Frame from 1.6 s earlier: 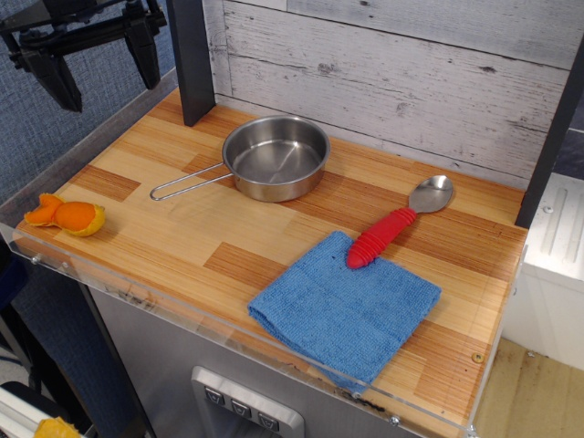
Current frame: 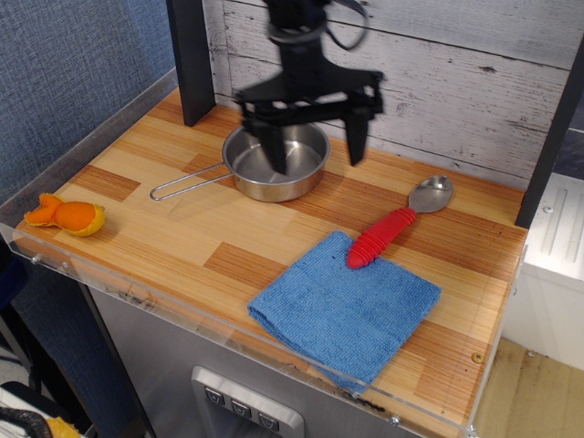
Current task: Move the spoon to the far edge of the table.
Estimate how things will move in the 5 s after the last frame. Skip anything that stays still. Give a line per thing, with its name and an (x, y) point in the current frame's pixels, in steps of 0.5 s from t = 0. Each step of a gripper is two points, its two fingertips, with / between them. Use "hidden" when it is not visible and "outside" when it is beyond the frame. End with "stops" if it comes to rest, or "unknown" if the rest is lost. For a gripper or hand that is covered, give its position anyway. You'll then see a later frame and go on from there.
spoon with red handle: (400, 221) (400, 221) (397, 221) (394, 221) (390, 222) (349, 186) (283, 126) (214, 72) (147, 63) (127, 96) (141, 143)
black robot gripper: (281, 172)/(355, 164) (335, 200)/(403, 200) (351, 213)/(409, 217) (358, 223)/(405, 229) (365, 233)/(401, 241) (328, 201)/(361, 209) (262, 140)/(296, 148) (193, 86)/(228, 93) (123, 76)/(156, 84) (102, 109)/(129, 120) (117, 154)/(140, 166)

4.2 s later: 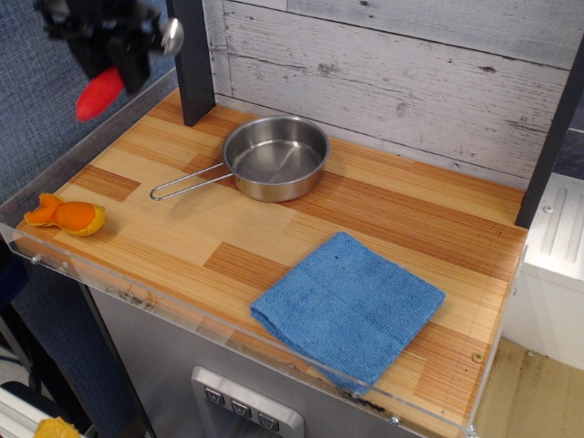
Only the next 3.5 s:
spoon with red handle: (128, 69) (127, 114) (156, 162) (162, 161) (168, 160) (172, 159) stops
black robot gripper: (102, 83)/(133, 93) (101, 126)/(126, 139) (132, 173)/(155, 184) (132, 164)/(164, 176) (132, 155)/(173, 167) (129, 137)/(178, 148) (93, 56)/(148, 61) (74, 13)/(131, 18)

